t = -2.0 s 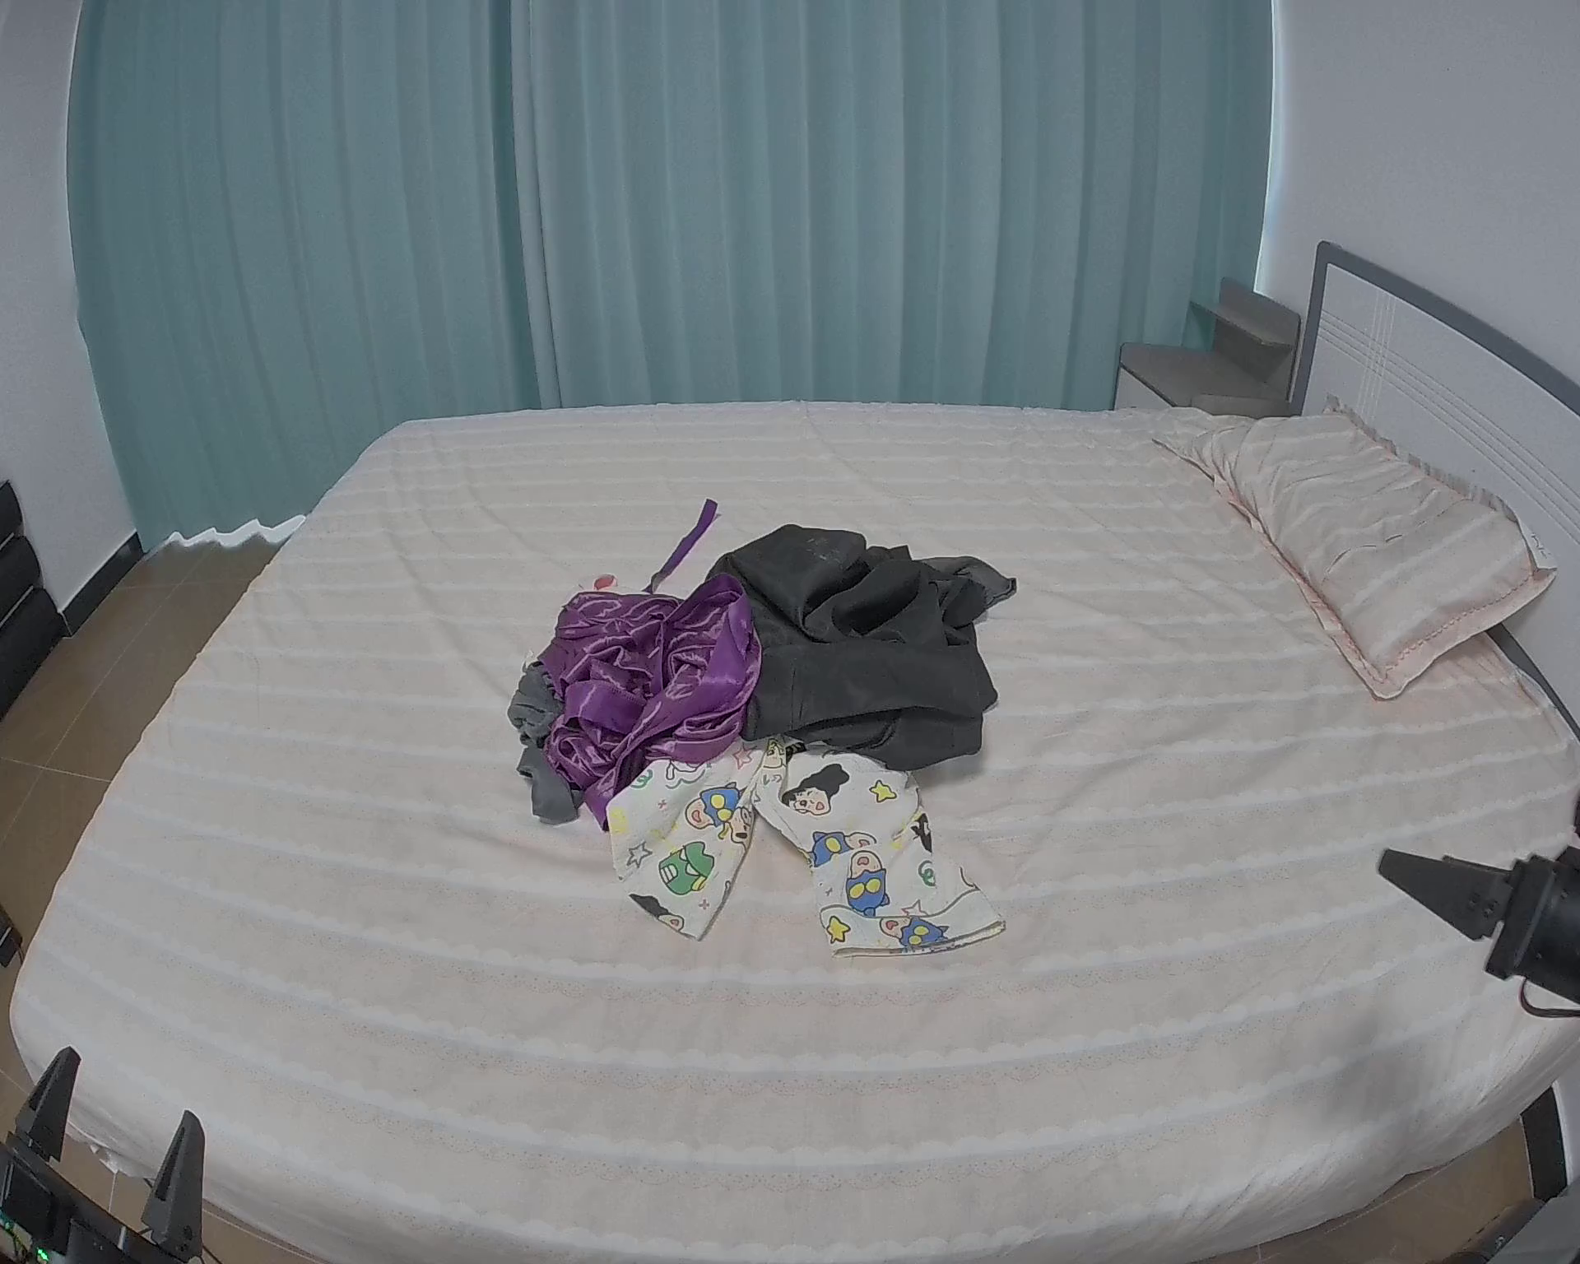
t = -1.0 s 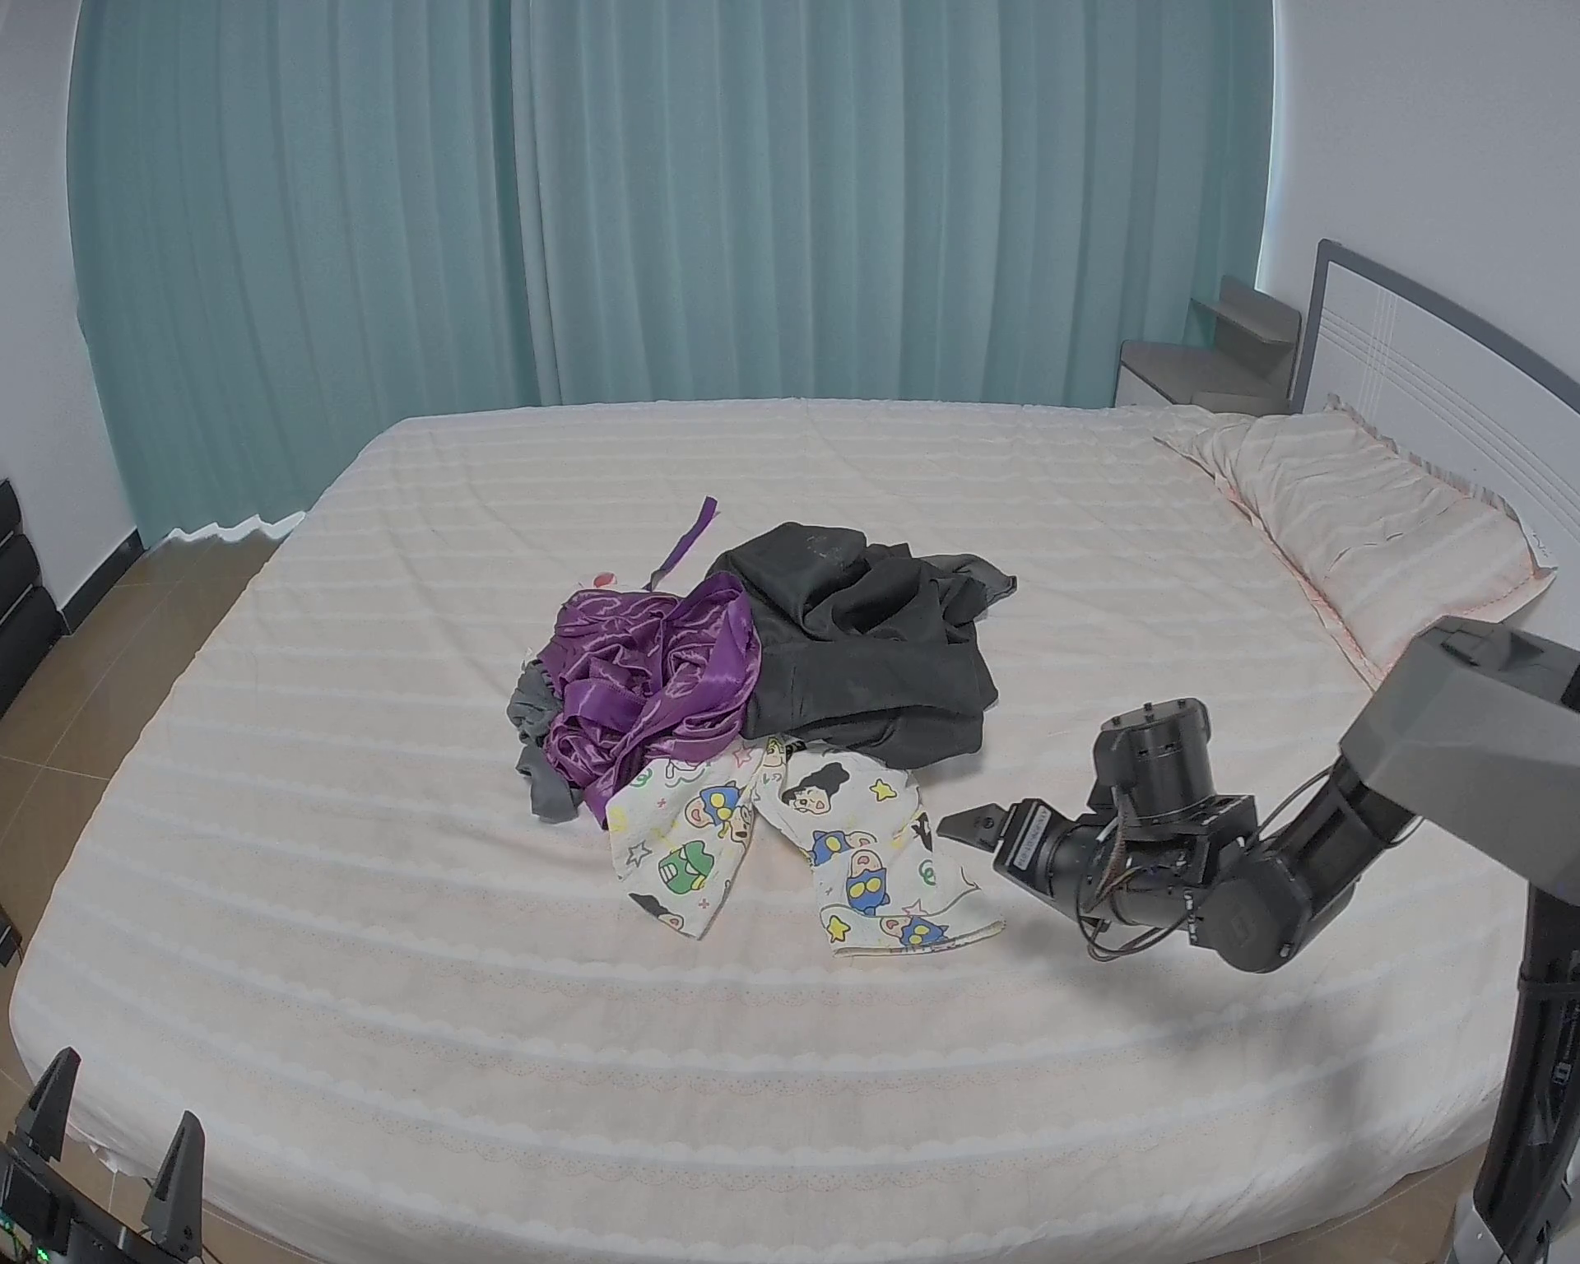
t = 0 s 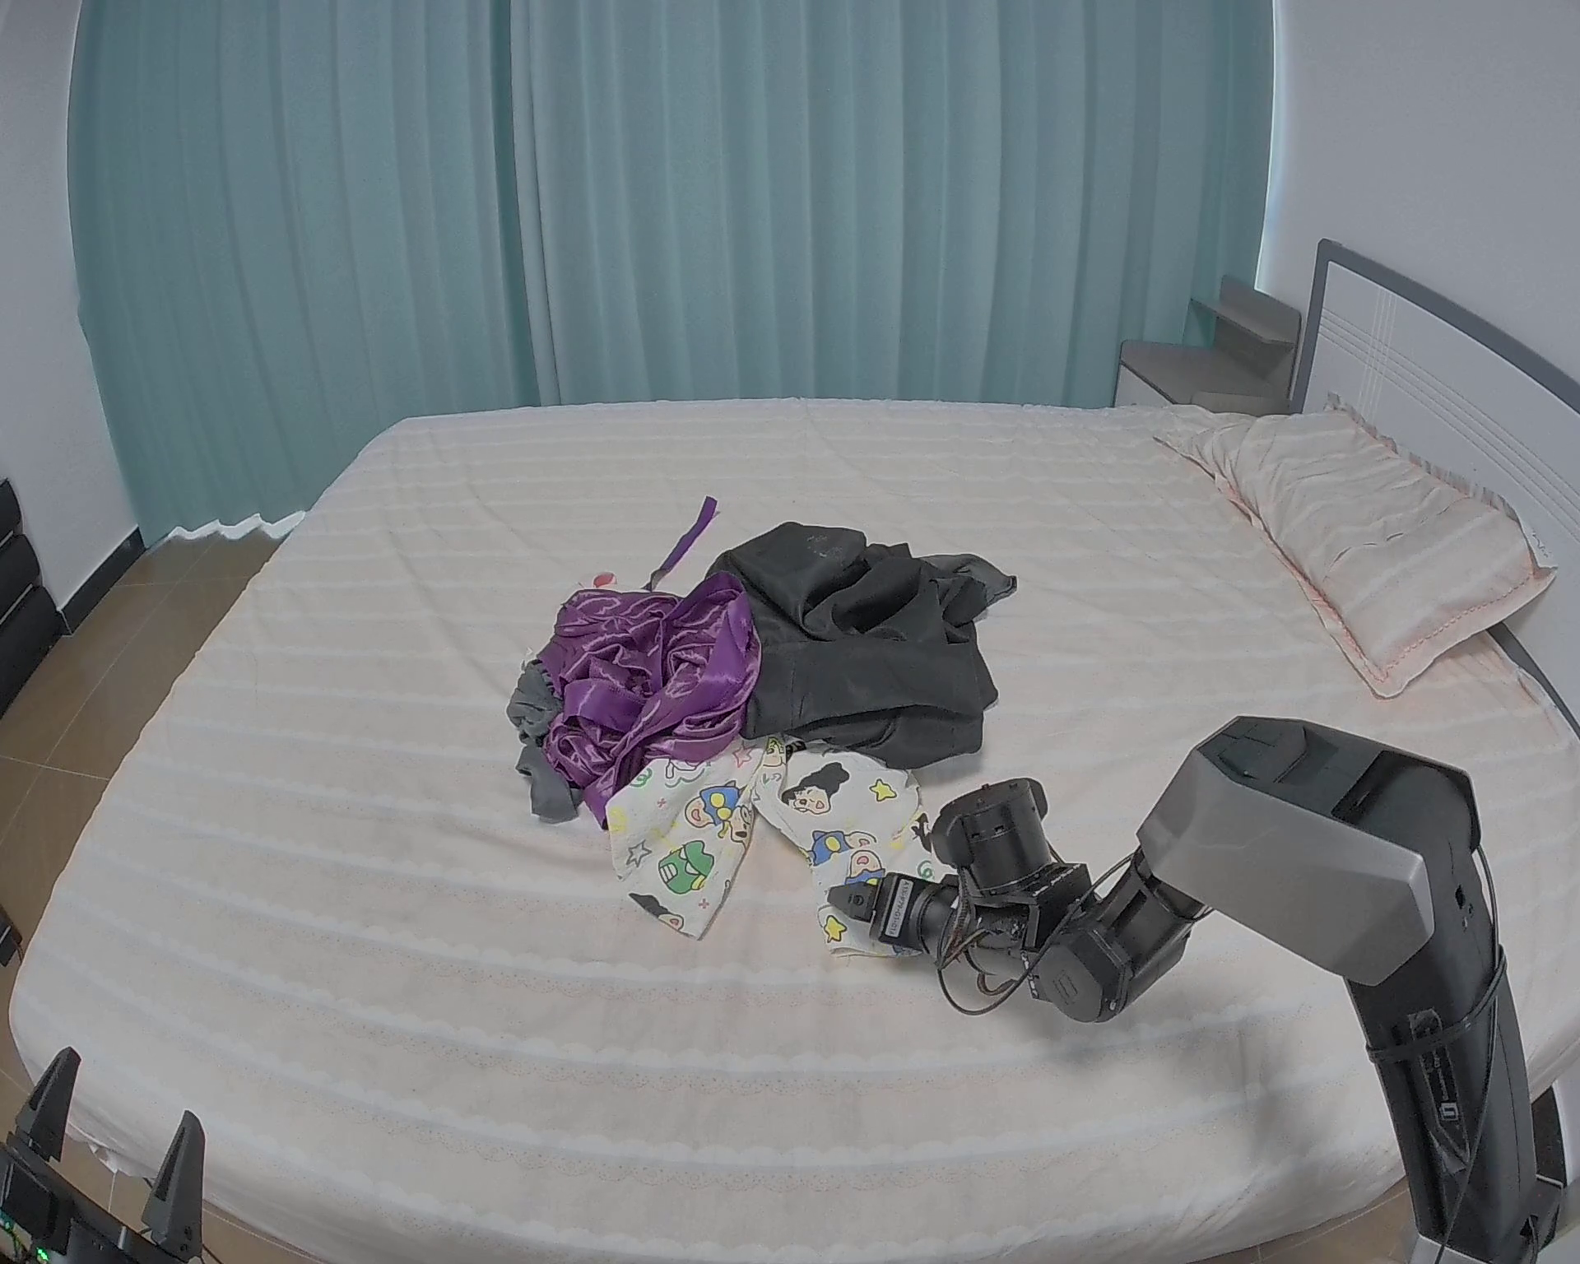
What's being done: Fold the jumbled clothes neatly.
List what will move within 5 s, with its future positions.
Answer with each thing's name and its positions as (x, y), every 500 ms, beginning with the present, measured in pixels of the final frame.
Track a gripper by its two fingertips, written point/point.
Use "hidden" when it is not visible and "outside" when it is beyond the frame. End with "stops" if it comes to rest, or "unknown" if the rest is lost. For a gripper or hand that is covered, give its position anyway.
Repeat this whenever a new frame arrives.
white cartoon-print pajama shirt: (795, 834) (795, 834) (785, 829) (796, 834) (812, 848) (837, 876) (858, 896) (863, 882) (876, 869) (899, 834) (906, 812)
robot's left gripper: (76, 1053)/(188, 1114) (76, 1053)/(189, 1114) (76, 1053)/(189, 1114) (76, 1053)/(189, 1114) (76, 1053)/(189, 1114) (76, 1053)/(189, 1114) (72, 1048)/(190, 1115) (40, 899)/(145, 994) (312, 803)/(437, 901) (625, 832)/(778, 876) (685, 805)/(833, 806)
robot's right gripper: (841, 893)/(937, 919) (886, 893)/(892, 895) (912, 865)/(918, 868) (941, 830)/(948, 834) (967, 782)/(974, 786) (1011, 738)/(1016, 740) (1033, 766)/(1038, 767) (1034, 708)/(1038, 711) (1045, 603)/(1049, 608) (1042, 491)/(1045, 498) (1003, 434)/(1007, 442)

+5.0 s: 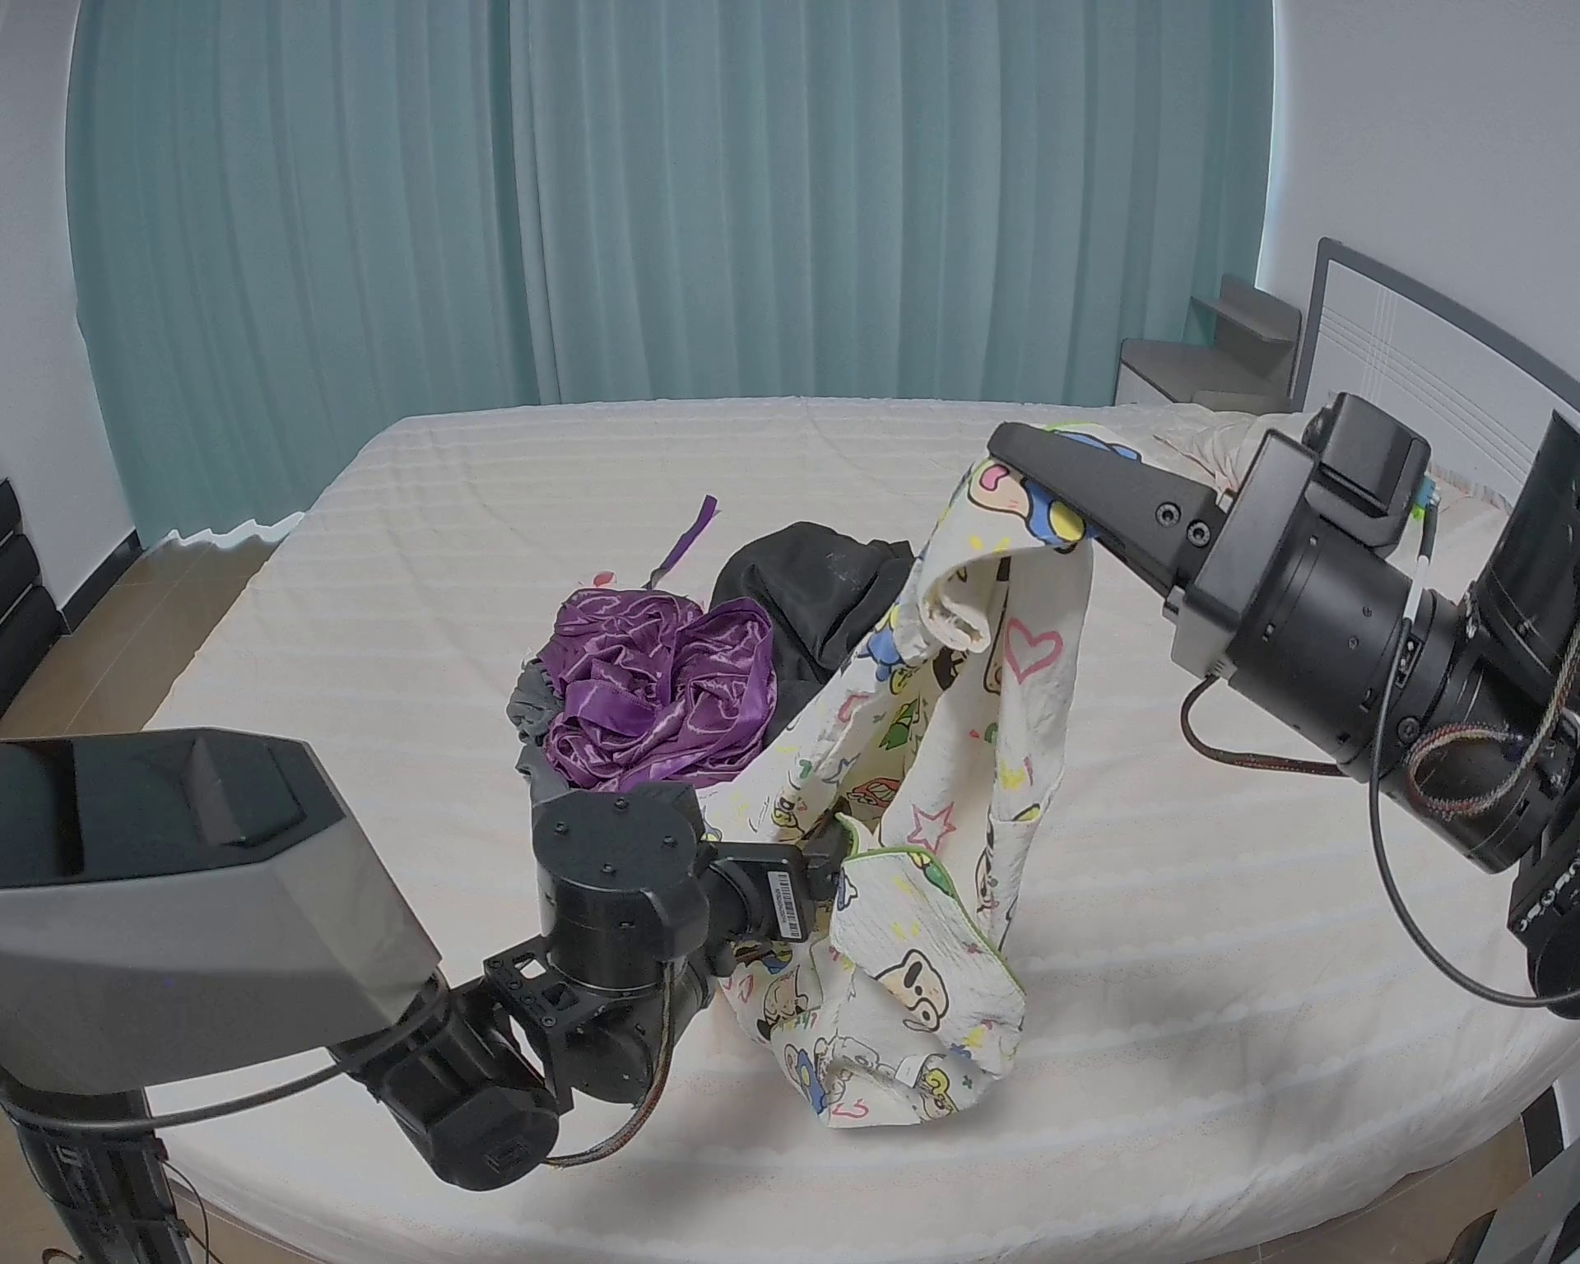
white cartoon-print pajama shirt: (906, 812) (906, 795) (938, 800) (912, 796) (871, 688) (867, 736) (867, 833) (852, 864) (869, 827) stops
robot's left gripper: (685, 805)/(833, 806) (629, 841)/(759, 833) (579, 880)/(686, 856) (575, 801)/(579, 800) (448, 568)/(453, 565) (418, 551)/(423, 548) (508, 683)/(513, 680) (518, 699)/(523, 696) (512, 708)/(517, 706) (495, 702)/(500, 698) (472, 691)/(476, 688)
robot's right gripper: (1003, 434)/(1007, 442) (1032, 402)/(1035, 410) (1084, 397)/(1087, 406) (1105, 485)/(1108, 491) (1164, 302)/(1166, 311) (1155, 341)/(1157, 350) (1030, 508)/(1032, 517) (1019, 547)/(1021, 555) (1021, 547)/(1022, 556) (1025, 543)/(1027, 552) (1035, 539)/(1037, 547)

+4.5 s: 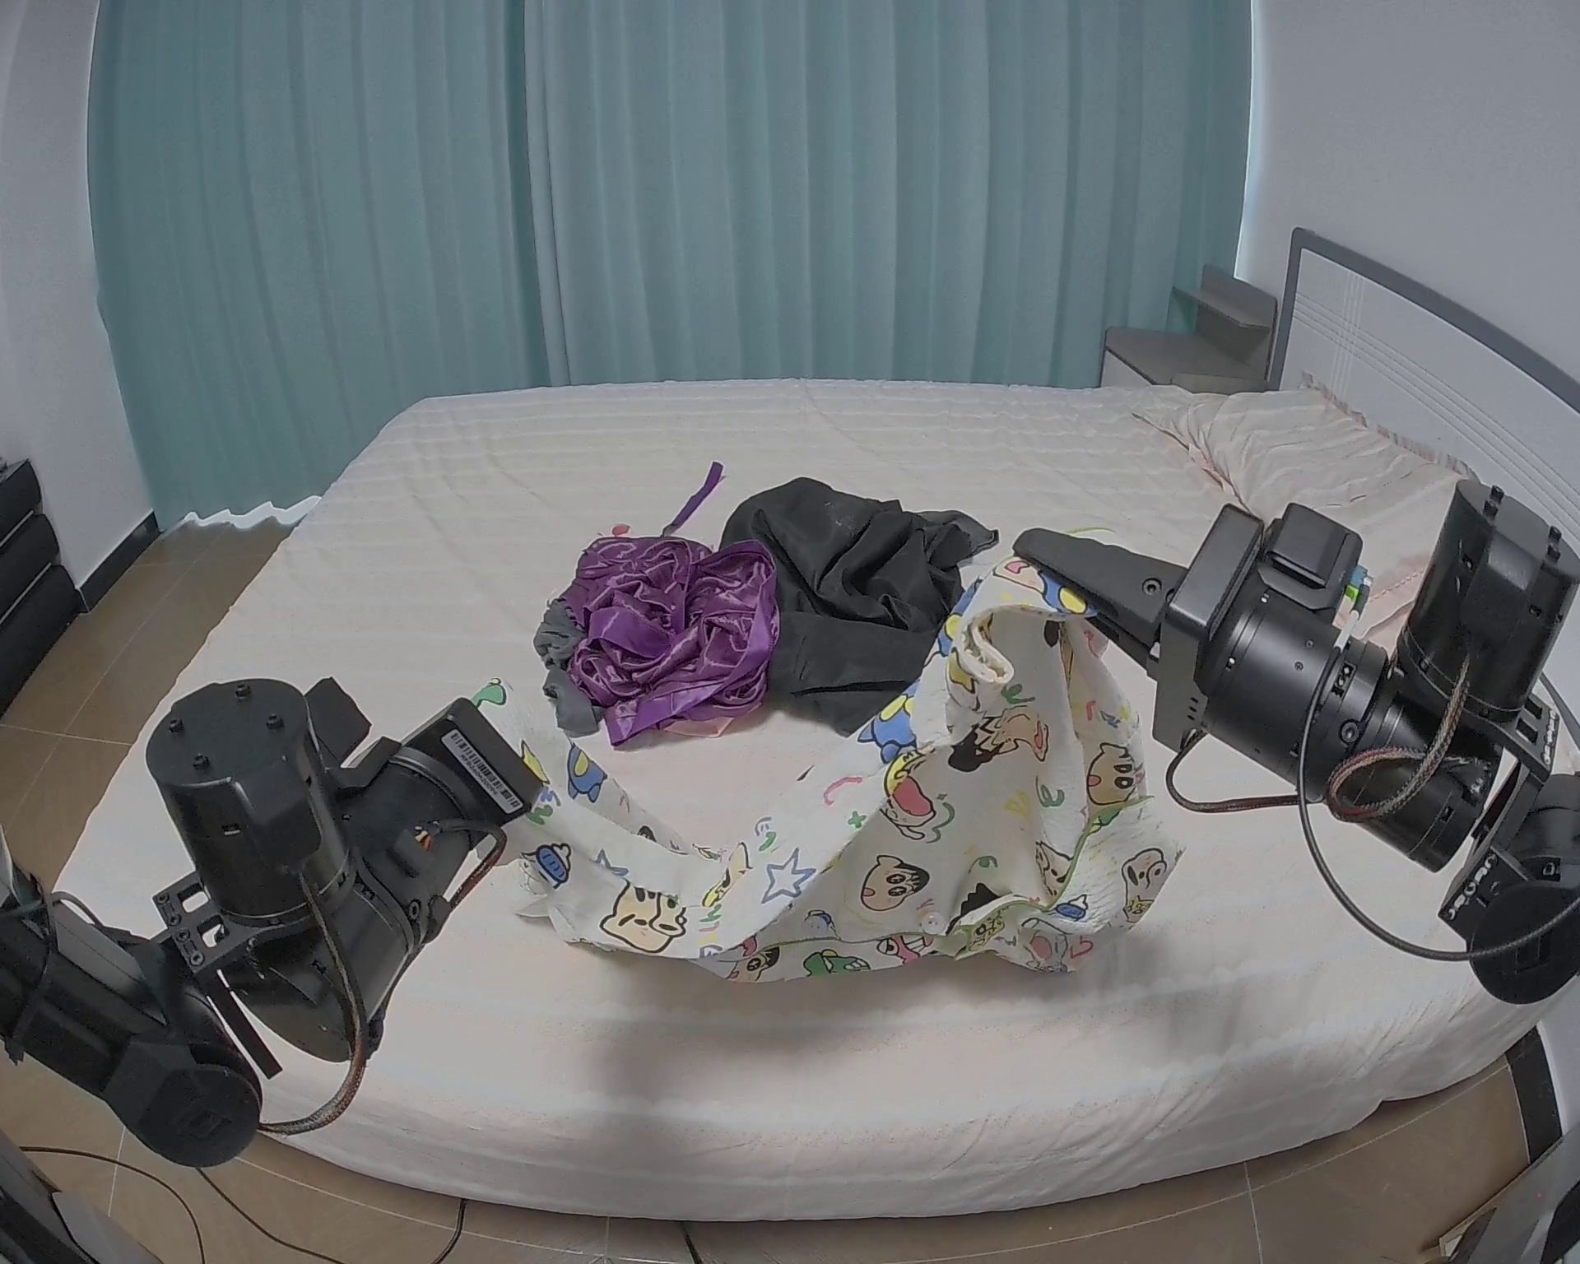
white cartoon-print pajama shirt: (876, 822) (880, 823) (883, 824) (892, 825) (890, 827) (889, 827) (889, 827) (889, 824) (887, 815) (877, 772) (868, 717)
robot's left gripper: (495, 702)/(500, 698) (472, 691)/(476, 688) (462, 687)/(466, 684) (457, 684)/(461, 681) (439, 665)/(443, 661) (434, 660)/(438, 656) (429, 653)/(433, 649) (428, 651)/(432, 648) (429, 651)/(433, 648) (396, 613)/(400, 609) (339, 543)/(343, 538)
robot's right gripper: (1025, 543)/(1027, 552) (1035, 539)/(1037, 547) (1038, 542)/(1040, 550) (1038, 542)/(1040, 550) (1048, 536)/(1049, 544) (1054, 525)/(1055, 534) (1055, 524)/(1057, 532) (1062, 519)/(1063, 528) (1072, 509)/(1074, 518) (1135, 440)/(1136, 449) (1300, 276)/(1297, 286)

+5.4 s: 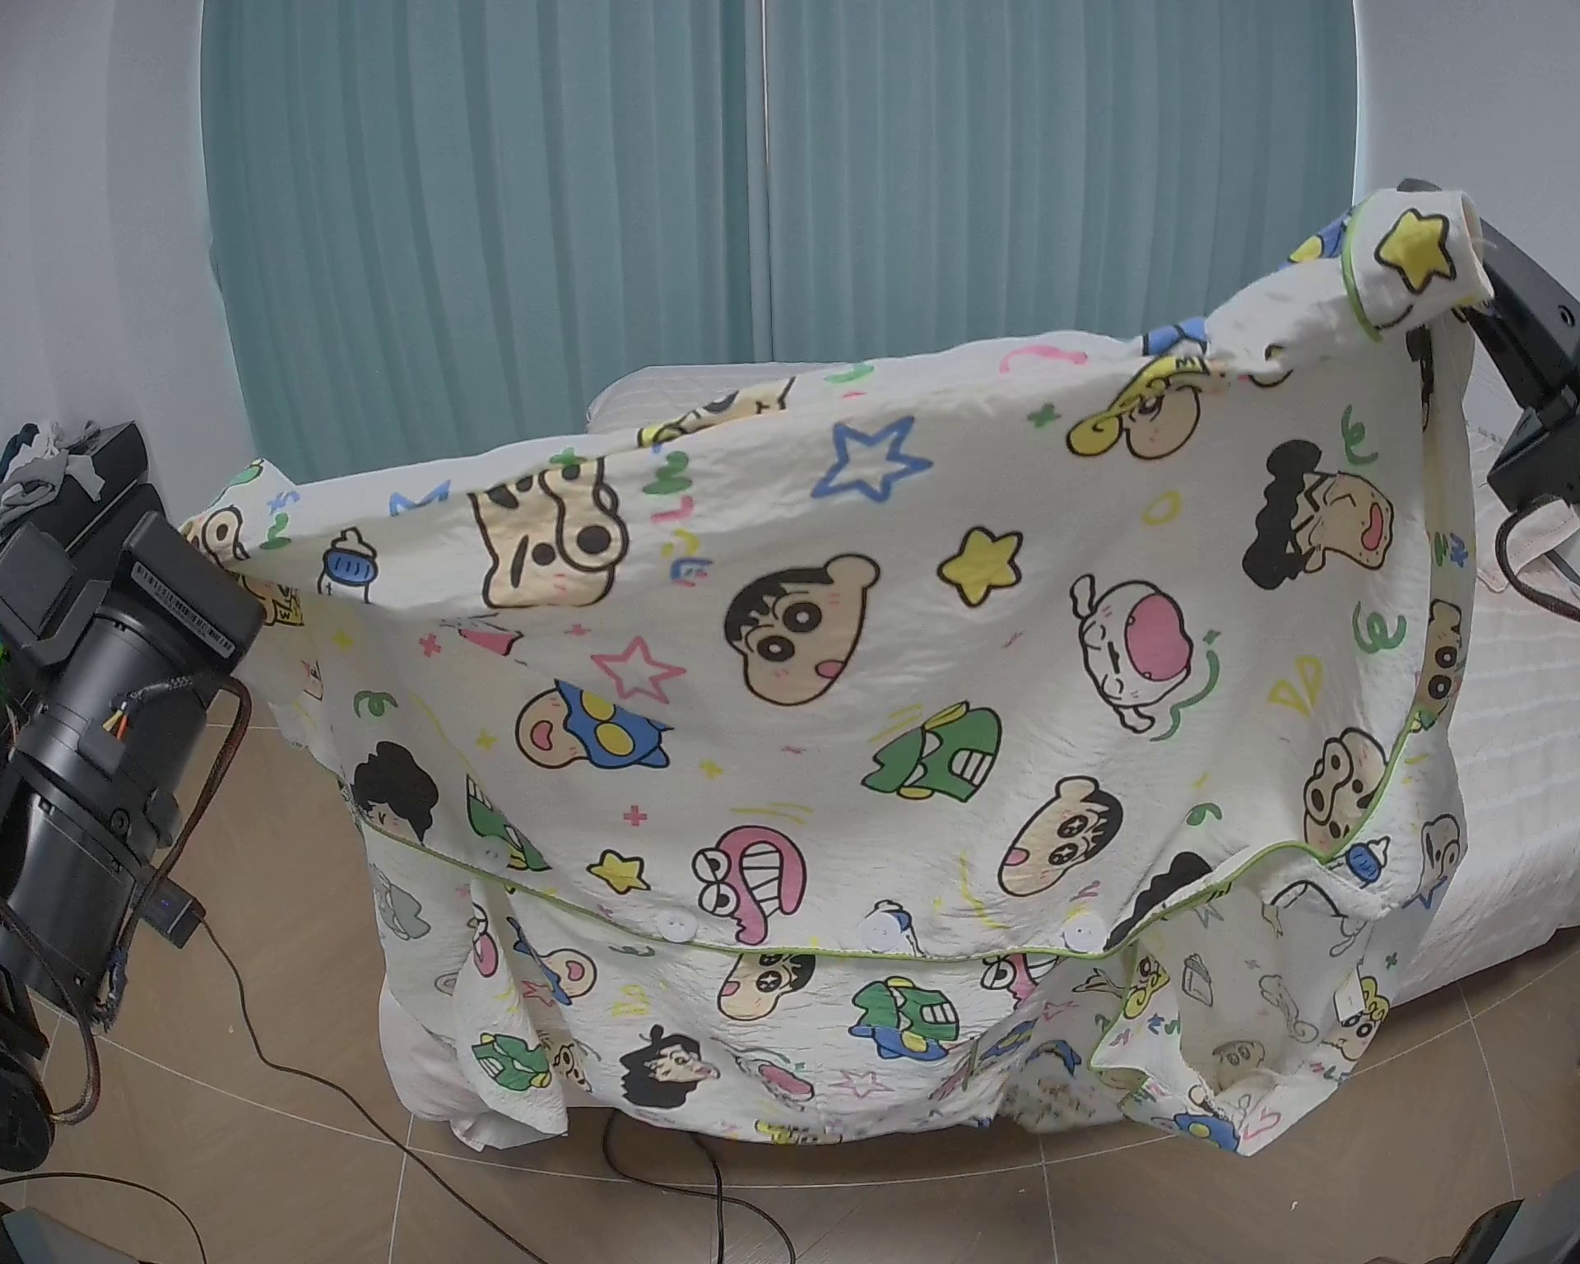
white cartoon-print pajama shirt: (864, 704) (901, 778) (854, 812) (846, 871) (837, 930) (829, 971) (821, 985) stops
robot's left gripper: (266, 484)/(270, 479) (359, 587)/(364, 583) (444, 603)/(447, 599) (512, 616)/(516, 614) (544, 700)/(548, 698) (519, 734)/(541, 720) (451, 748)/(532, 691) (418, 771)/(495, 712) (386, 782)/(464, 716) (372, 797)/(444, 715) (377, 814)/(438, 719)
robot's right gripper: (1408, 181)/(1403, 192) (1222, 256)/(1221, 266) (1109, 351)/(1112, 359) (1066, 417)/(1069, 423) (1032, 533)/(1036, 538) (996, 599)/(1013, 618) (994, 573)/(1054, 648) (971, 579)/(1029, 657) (994, 665)/(1057, 745) (976, 650)/(1046, 726) (986, 574)/(1048, 647)

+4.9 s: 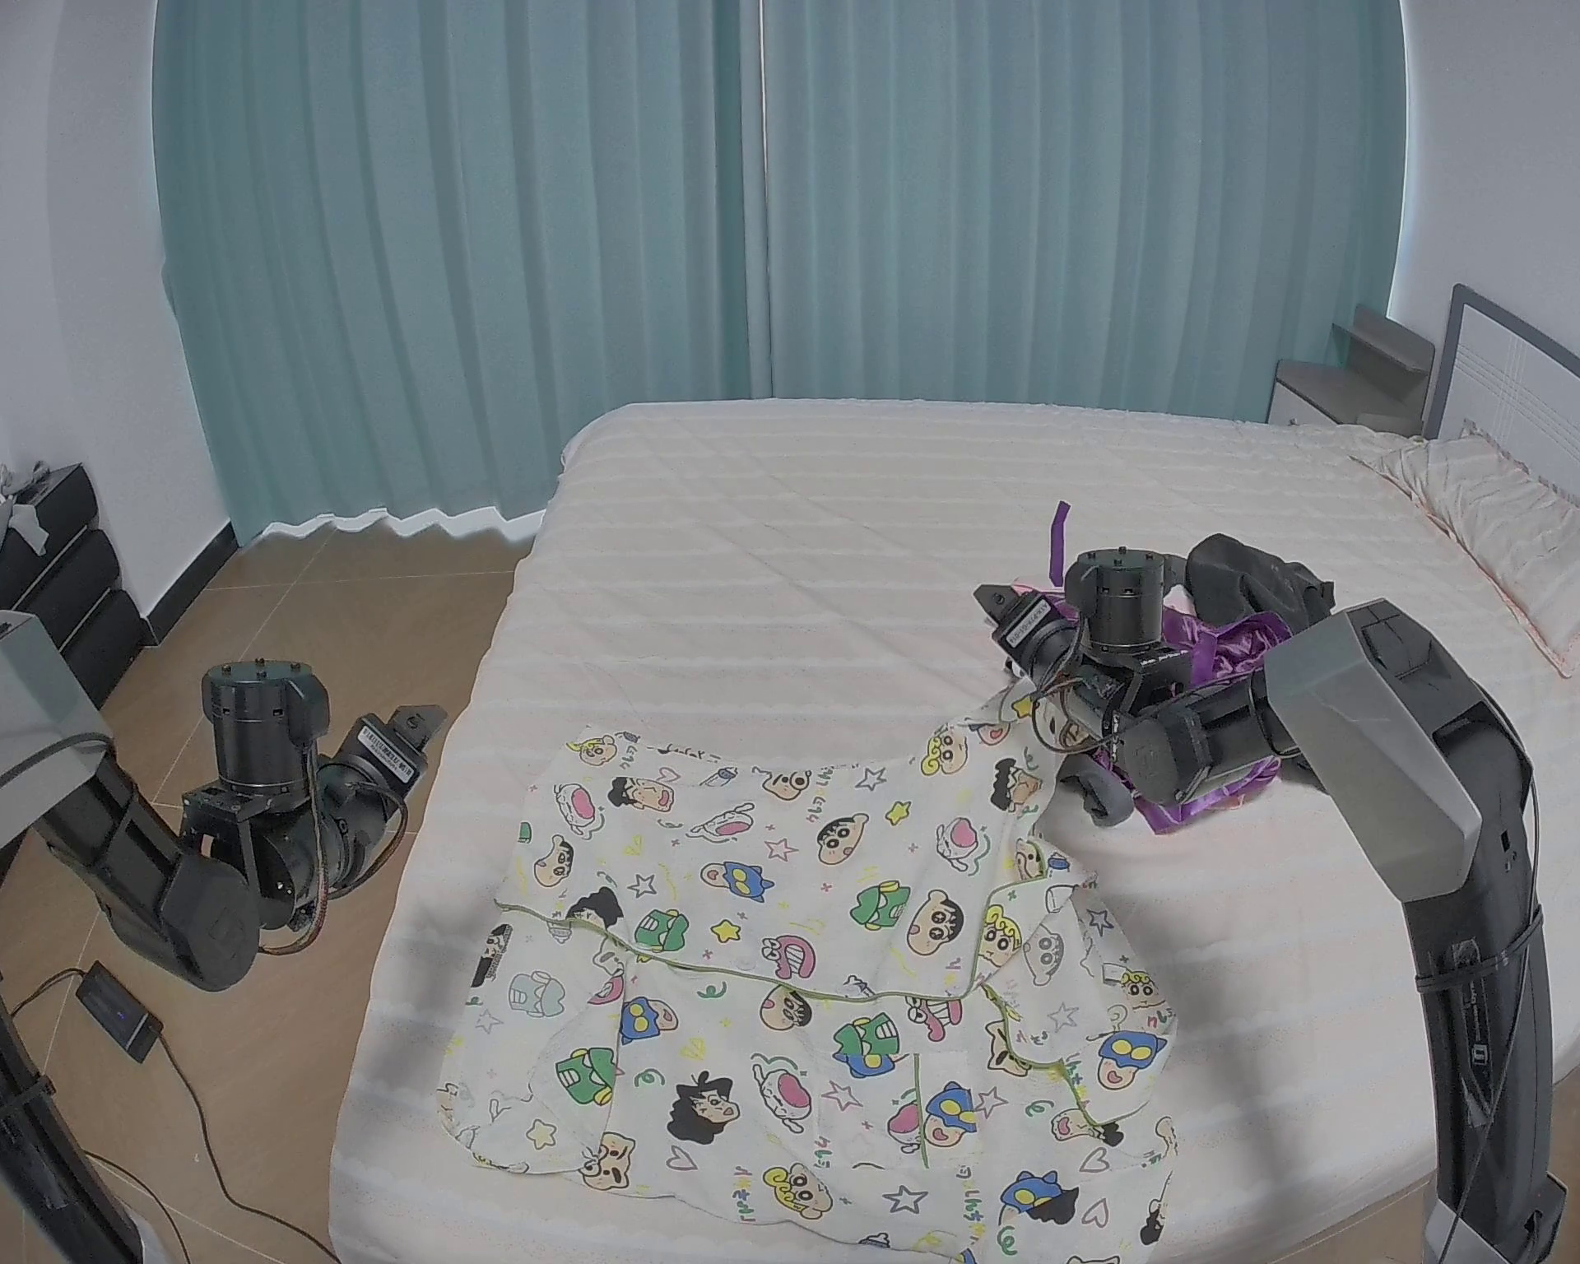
robot's left gripper: (376, 812)/(438, 719) (376, 825)/(435, 729) (376, 842)/(431, 744) (372, 847)/(427, 749) (357, 858)/(406, 754) (351, 856)/(392, 745) stops
robot's right gripper: (984, 596)/(1050, 668) (982, 588)/(1040, 666) (998, 578)/(1046, 667) (1010, 581)/(1065, 670) (1061, 726)/(1135, 792) (1104, 890)/(1176, 900) (1084, 958)/(1151, 964) (1073, 956)/(1139, 969) (1111, 957)/(1113, 958) (1159, 919)/(1162, 920) (1233, 927)/(1236, 926)

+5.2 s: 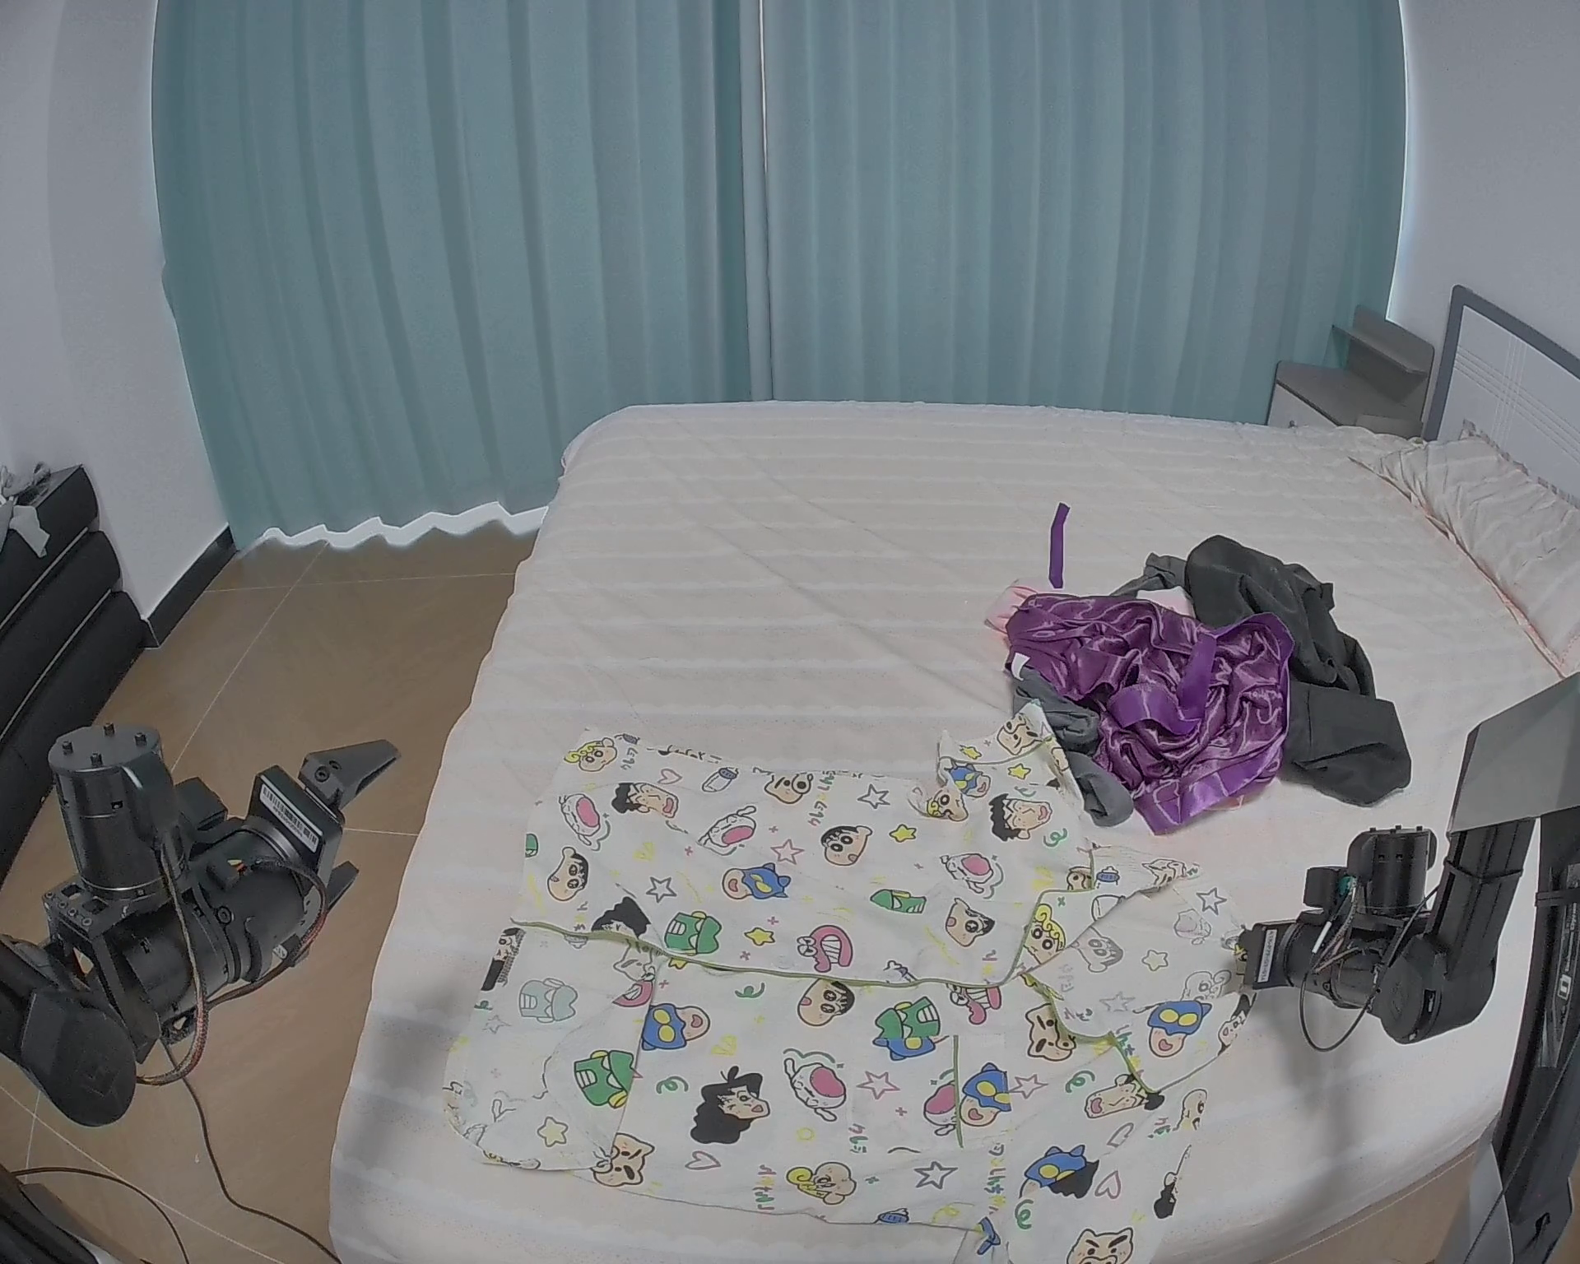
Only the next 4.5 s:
robot's left gripper: (352, 865)/(392, 754) (396, 919)/(448, 815) (485, 1057)/(566, 978) (521, 1077)/(613, 1013) (537, 1088)/(631, 1028) (562, 1055)/(566, 1052) (500, 962)/(503, 960) (482, 944)/(484, 941) (426, 964)/(491, 896) (417, 1002)/(475, 920)
robot's right gripper: (1247, 934)/(1250, 934) (1230, 928)/(1287, 923) (1218, 878)/(1292, 906) (1177, 860)/(1242, 908) (1173, 855)/(1238, 903) (1173, 855)/(1238, 903) (1172, 857)/(1238, 904) (1172, 861)/(1237, 908) stops

